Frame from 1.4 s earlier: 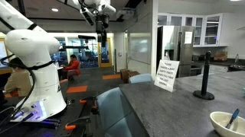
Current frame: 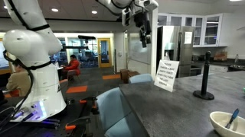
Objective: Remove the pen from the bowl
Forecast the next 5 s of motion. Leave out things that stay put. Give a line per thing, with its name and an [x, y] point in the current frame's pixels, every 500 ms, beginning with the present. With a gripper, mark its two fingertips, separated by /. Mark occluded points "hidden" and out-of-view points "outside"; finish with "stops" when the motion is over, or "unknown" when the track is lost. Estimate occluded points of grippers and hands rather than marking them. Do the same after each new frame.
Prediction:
gripper: [149, 44]/[145, 47] [188, 54]/[175, 57] [188, 54]/[175, 57] [188, 55]/[175, 58] [196, 62]/[180, 64] [209, 72]/[190, 72] [222, 90]/[198, 85] [235, 106]/[207, 99] [243, 117]/[214, 108] [241, 125]/[215, 115] [239, 127]/[216, 118]

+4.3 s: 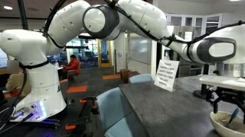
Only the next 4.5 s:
blue pen: [232, 119] [232, 119] [231, 119] [230, 119] [231, 118] [229, 108] [221, 104] [209, 104] [193, 110] [185, 115]
gripper: outside/[217, 113] [239, 126]/[215, 117] [237, 130]/[216, 120] [229, 129]/[221, 125] [232, 124]/[228, 122] [232, 114]/[228, 113] [216, 95]/[213, 94] [205, 102]/[202, 101] [199, 107]/[196, 106] [188, 104]/[185, 103]

